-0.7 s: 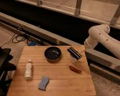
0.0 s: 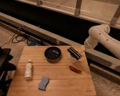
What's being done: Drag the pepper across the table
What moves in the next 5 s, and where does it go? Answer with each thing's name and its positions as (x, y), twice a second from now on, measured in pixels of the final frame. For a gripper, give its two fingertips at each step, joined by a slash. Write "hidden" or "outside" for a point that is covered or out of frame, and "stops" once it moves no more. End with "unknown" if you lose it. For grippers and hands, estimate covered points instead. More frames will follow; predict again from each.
robot's right gripper: (79, 53)/(91, 50) (79, 53)/(91, 50) (79, 53)/(91, 50) (79, 54)/(90, 50) (77, 55)/(88, 51) (76, 56)/(87, 51) (75, 58)/(86, 53) (75, 67)/(87, 63) (74, 67)/(85, 61) (73, 67)/(83, 61) (72, 67)/(82, 61)

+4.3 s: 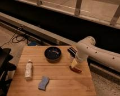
robot's right gripper: (73, 67)/(84, 61) (72, 67)/(82, 61) (71, 67)/(81, 60) (70, 67)/(80, 60) (71, 71)/(82, 66) (71, 71)/(81, 66) (71, 71)/(81, 66) (70, 73)/(79, 67) (71, 74)/(78, 69) (73, 72)/(77, 70) (74, 72)/(77, 70)

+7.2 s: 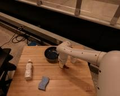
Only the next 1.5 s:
red chili pepper: (64, 66) (59, 66) (54, 65) (49, 65)
robot's right gripper: (62, 67)/(63, 66) (54, 67)/(55, 65) (50, 68)/(51, 66) (48, 67)/(49, 65)

